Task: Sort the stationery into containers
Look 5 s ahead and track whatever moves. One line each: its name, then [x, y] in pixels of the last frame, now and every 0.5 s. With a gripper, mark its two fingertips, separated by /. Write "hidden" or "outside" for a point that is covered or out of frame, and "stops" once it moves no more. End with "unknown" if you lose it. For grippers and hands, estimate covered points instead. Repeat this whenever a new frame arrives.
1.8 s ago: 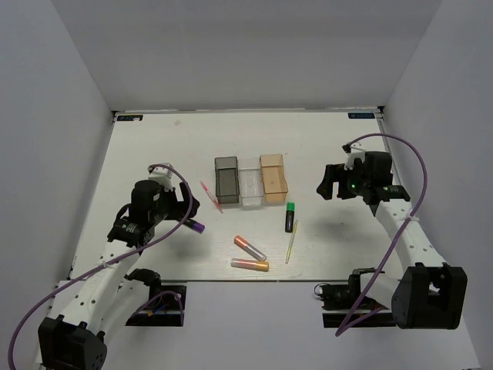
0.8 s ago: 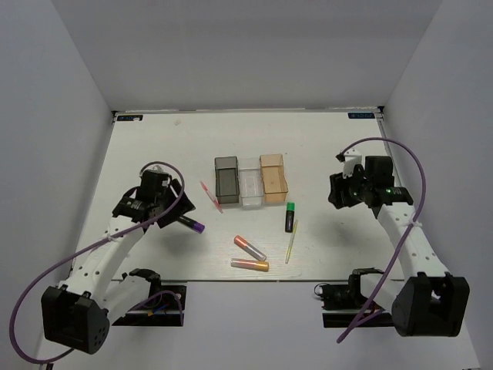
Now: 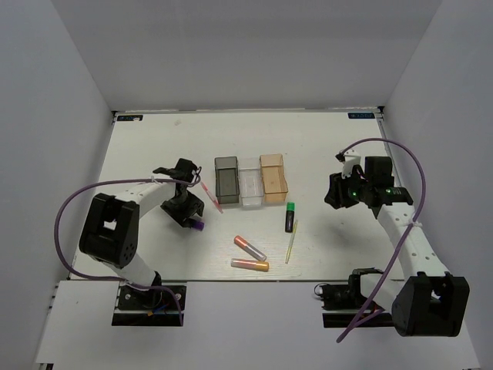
black highlighter with purple cap: [190, 223] [189, 223] [202, 178] [219, 170] [229, 180] stops
black highlighter with green cap: [290, 217] [290, 217] [290, 217] [290, 217] [290, 217] [290, 217] [290, 217] [291, 217] [295, 216] [301, 217] [303, 219]
thin yellow pen: [291, 241] [291, 241] [291, 241] [291, 241] [291, 241] [291, 241] [291, 241] [292, 242] [300, 244] [314, 250] [327, 254]
robot's left gripper: [190, 226]/[200, 216] [191, 230]/[196, 225] [196, 196]/[202, 193] [221, 173]/[229, 173] [218, 178]/[232, 177] [200, 189]/[222, 187] [178, 219]/[203, 217] [177, 223]/[202, 220] stops
robot's right gripper: [326, 199]/[335, 195] [325, 198]/[335, 195] [328, 199]/[328, 199] [324, 202]/[328, 200] [318, 208]/[330, 202] [300, 216]/[310, 212] [287, 210]/[299, 208] [286, 213]/[298, 210] [291, 212]/[300, 211] [295, 211]/[301, 210] [300, 214]/[306, 213]

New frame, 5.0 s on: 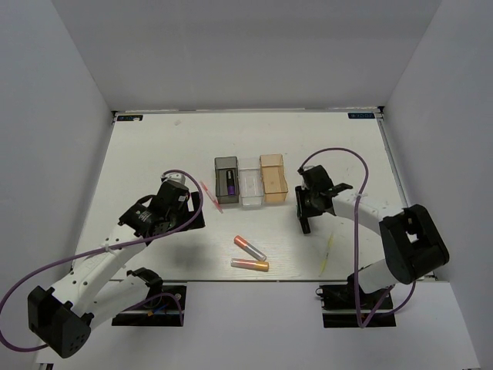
black highlighter with green cap: [303, 219] [280, 184] [242, 166] [223, 177] [223, 182] stops
thin pink pen: [211, 197] [211, 197] [211, 197] [211, 197] [211, 197] [211, 197] [211, 197] [210, 199] [206, 206] [202, 194] [231, 173]
robot's left gripper: [177, 225]/[202, 221] [177, 224]/[202, 221] [179, 226]/[203, 221] [177, 216]/[196, 208] [190, 197]/[203, 187] [197, 191]/[203, 186] [202, 188]/[207, 184] [204, 193]/[209, 189] [202, 201]/[202, 200] [191, 195]/[192, 194] [242, 155]/[243, 155]
robot's right gripper: [300, 214]/[306, 213] [285, 184]/[291, 183] [233, 156]/[238, 155] [223, 171]/[231, 169] [240, 172]/[240, 172] [277, 191]/[277, 191] [284, 196]/[284, 196] [290, 192]/[290, 192] [291, 192]/[300, 190] [306, 202]/[315, 200] [309, 211]/[329, 205]

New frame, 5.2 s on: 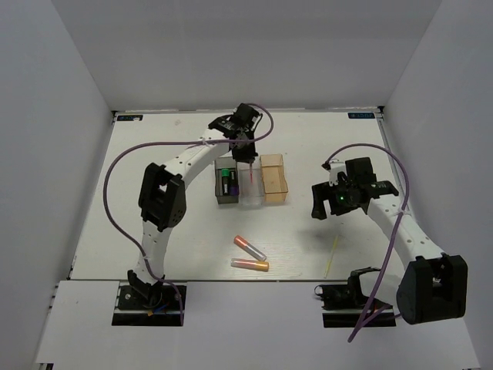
thin pink pen: [250, 166] [253, 186] stops
thin yellow pen: [330, 257] [330, 257] [330, 257] [330, 257] [330, 257] [330, 257] [324, 254] [319, 228] [310, 195] [280, 151] [252, 170]
robot's left gripper: [250, 161]/[251, 161] [245, 165]/[259, 164] [214, 194]/[237, 194] [194, 224]/[216, 224] [188, 230]/[211, 229] [187, 230]/[210, 228] [185, 234]/[208, 232] [185, 238]/[208, 235] [187, 238]/[210, 235] [195, 239]/[218, 236] [208, 238]/[224, 240]
robot's right gripper: [313, 215]/[333, 209] [324, 219]/[335, 217] [328, 238]/[341, 236] [326, 242]/[340, 243] [329, 245]/[339, 246] [332, 245]/[336, 246] [326, 243]/[327, 243] [320, 209]/[321, 209] [314, 187]/[314, 187] [277, 142]/[278, 143] [249, 159]/[255, 159]

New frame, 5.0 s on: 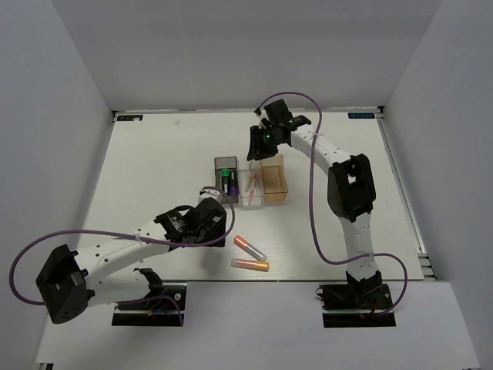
thin yellow pen: [250, 172] [249, 185] stops
clear tube with yellow-orange cap: [250, 264] [250, 264] [250, 264] [250, 263] [254, 261] [255, 248] [280, 175] [277, 169] [278, 175] stops
robot's left gripper: [208, 238]/[224, 240] [224, 241]/[237, 252] [243, 246]/[250, 261] [243, 256]/[248, 269] [250, 259]/[252, 265] [252, 248]/[254, 254] [279, 175]/[285, 178] [277, 169]/[283, 169] [274, 168]/[279, 168] [220, 186]/[242, 188] [171, 231]/[195, 230]
robot's right gripper: [249, 159]/[255, 159] [265, 159]/[265, 159] [305, 179]/[308, 178] [316, 186]/[320, 185] [325, 187]/[329, 188] [325, 189]/[336, 191] [333, 197]/[333, 197] [327, 197]/[337, 197] [325, 201]/[328, 200] [285, 215]/[284, 206] [267, 245]/[263, 233]

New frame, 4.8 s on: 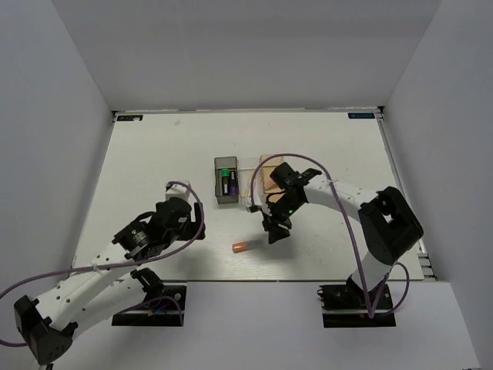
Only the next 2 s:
clear tube with red-orange cap: [250, 245] [249, 237] [248, 228] [247, 214] [267, 181]
robot's left gripper: [180, 224]/[204, 225] [168, 231]/[192, 229] stops
robot's right gripper: [269, 242]/[265, 231] [260, 246]/[256, 233] [253, 247]/[252, 242] [251, 218]/[252, 213] [276, 177]/[281, 175]

